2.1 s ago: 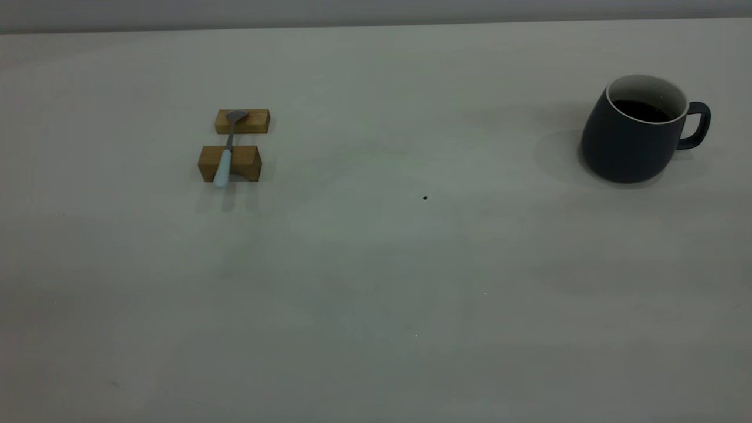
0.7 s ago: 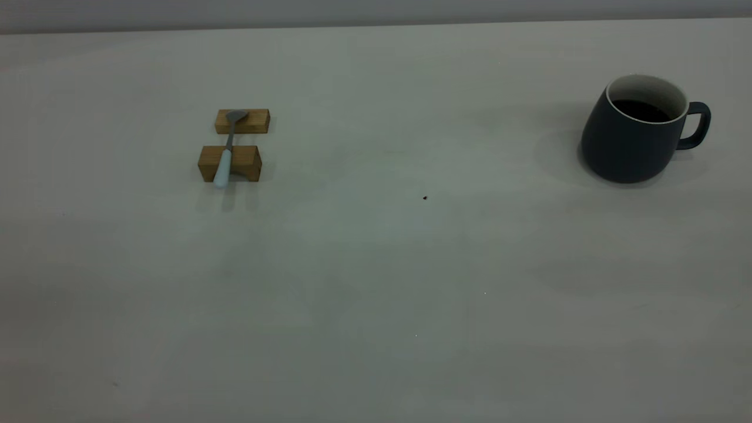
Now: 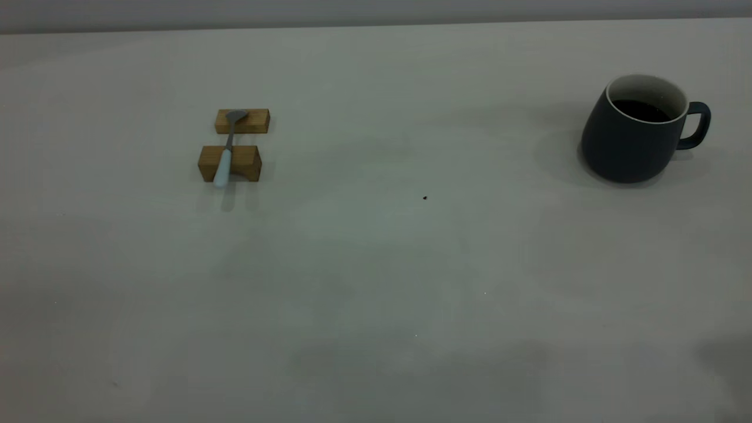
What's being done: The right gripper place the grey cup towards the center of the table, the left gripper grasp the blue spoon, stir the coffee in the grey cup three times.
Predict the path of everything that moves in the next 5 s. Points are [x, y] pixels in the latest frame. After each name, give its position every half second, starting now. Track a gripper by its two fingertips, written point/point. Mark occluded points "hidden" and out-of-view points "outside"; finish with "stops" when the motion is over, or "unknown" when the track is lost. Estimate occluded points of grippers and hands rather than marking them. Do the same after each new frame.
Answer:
dark grey cup of coffee: [639, 129] [639, 129] [639, 128] [639, 128] [639, 128] [639, 128] [619, 130] [570, 136] [522, 141] [466, 145] [441, 142]
robot's right gripper: outside outside [685, 132]/[708, 89] [705, 142]/[719, 99] [723, 134]/[734, 91] [697, 143]/[701, 100] [682, 142]/[687, 104] [656, 148]/[662, 133] [590, 161]/[596, 152] [501, 170]/[508, 160] [478, 166]/[485, 156]

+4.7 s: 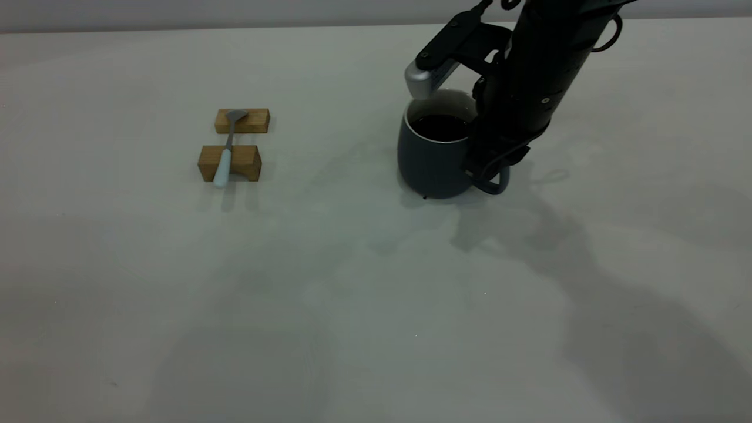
robot's right gripper: [484, 168]/[491, 158] [470, 164]/[485, 146] [504, 119]/[543, 79] outside outside outside outside stops

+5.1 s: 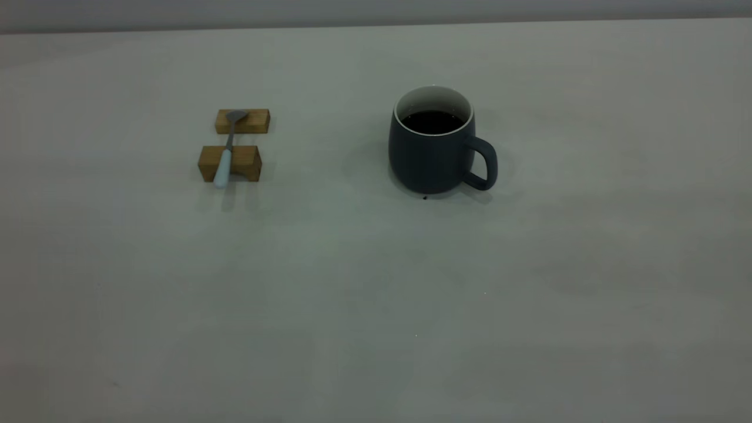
blue-handled spoon: [229, 149] [229, 149] [229, 149] [229, 149] [229, 149] [230, 153] [242, 62] [338, 21] [401, 20] [435, 50] [437, 89]
robot's left gripper: outside outside [77, 74]/[143, 80] [173, 165]/[228, 169] [202, 186]/[251, 187] [226, 188]/[240, 187] [222, 87]/[238, 86] [346, 16]/[359, 3] outside [463, 0]/outside [460, 58]/[462, 48]

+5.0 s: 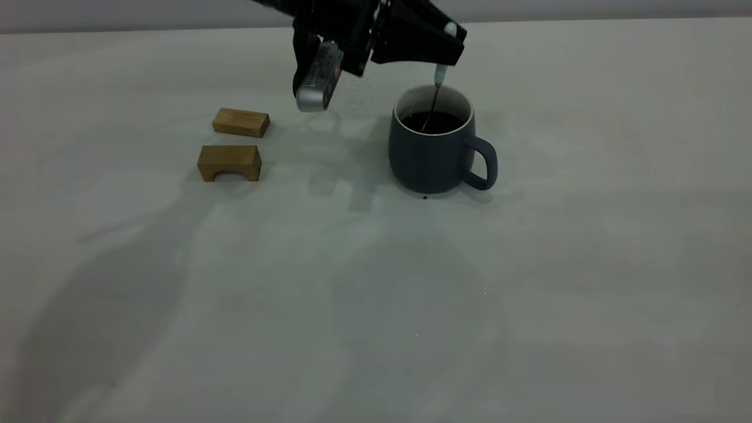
blue-handled spoon: [436, 90] [449, 75] [448, 89] [435, 101] [455, 92] [450, 95] [434, 105] [420, 117] [440, 120] [449, 124] [448, 126]
robot's left gripper: [460, 56]/[463, 46] [475, 39]/[477, 27] [469, 70]/[472, 61] [466, 64]/[469, 51] [470, 79]/[473, 70] [463, 81]/[466, 69] [463, 86]/[467, 75] [442, 95]/[445, 84] [439, 106]/[451, 78] [393, 84]/[422, 46] outside

